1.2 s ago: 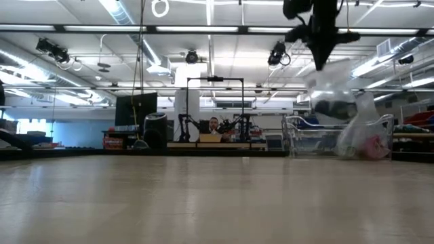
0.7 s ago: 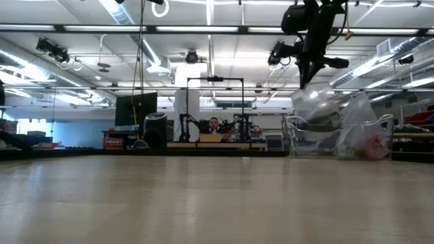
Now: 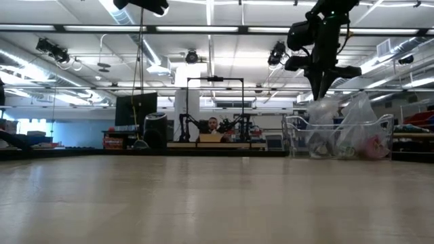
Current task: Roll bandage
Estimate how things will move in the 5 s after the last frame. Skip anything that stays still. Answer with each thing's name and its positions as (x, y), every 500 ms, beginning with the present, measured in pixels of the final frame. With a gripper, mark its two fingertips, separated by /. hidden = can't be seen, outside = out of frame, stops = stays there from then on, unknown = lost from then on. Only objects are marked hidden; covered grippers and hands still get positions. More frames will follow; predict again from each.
robot's left gripper: (164, 15)/(168, 8) (187, 54)/(189, 49) (199, 12)/(199, 12) outside (97, 29)/(97, 29) (101, 51)/(101, 51) (108, 57)/(108, 56) (108, 71)/(108, 71) (103, 76)/(103, 76) (107, 69)/(106, 68) (107, 69)/(106, 68)
robot's right gripper: (318, 101)/(321, 102) (297, 76)/(307, 80) (266, 21)/(266, 21) (281, 22)/(281, 22) (301, 30)/(301, 30) (317, 40)/(317, 40) (339, 48)/(339, 48) (352, 57)/(352, 57) (352, 67)/(351, 68) (353, 77)/(352, 78) (352, 75)/(351, 76)

